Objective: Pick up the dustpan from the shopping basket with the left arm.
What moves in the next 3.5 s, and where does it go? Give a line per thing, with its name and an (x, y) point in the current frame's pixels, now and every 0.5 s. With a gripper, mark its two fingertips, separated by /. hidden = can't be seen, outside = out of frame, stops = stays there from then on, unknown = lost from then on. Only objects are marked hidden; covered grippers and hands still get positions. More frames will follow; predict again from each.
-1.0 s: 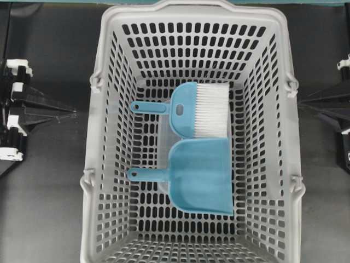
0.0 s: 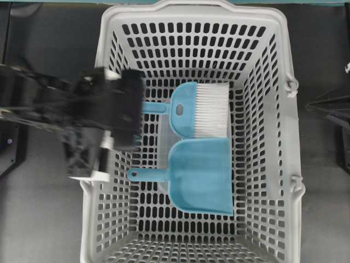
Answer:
blue dustpan: (192, 175) (192, 175) (192, 175) (192, 175) (191, 176) (203, 160) (212, 131) (212, 128)
robot's left gripper: (147, 138)/(146, 143) (172, 136)/(166, 180) (170, 148)/(165, 189) (165, 152)/(162, 190) (161, 169)/(160, 183) (168, 157)/(167, 174) (171, 125)/(172, 144) (169, 127)/(169, 146)
robot's right gripper: (317, 115)/(316, 106) (317, 115)/(316, 107) (316, 118)/(315, 110) (317, 119)/(316, 110) (321, 120)/(320, 111) stops

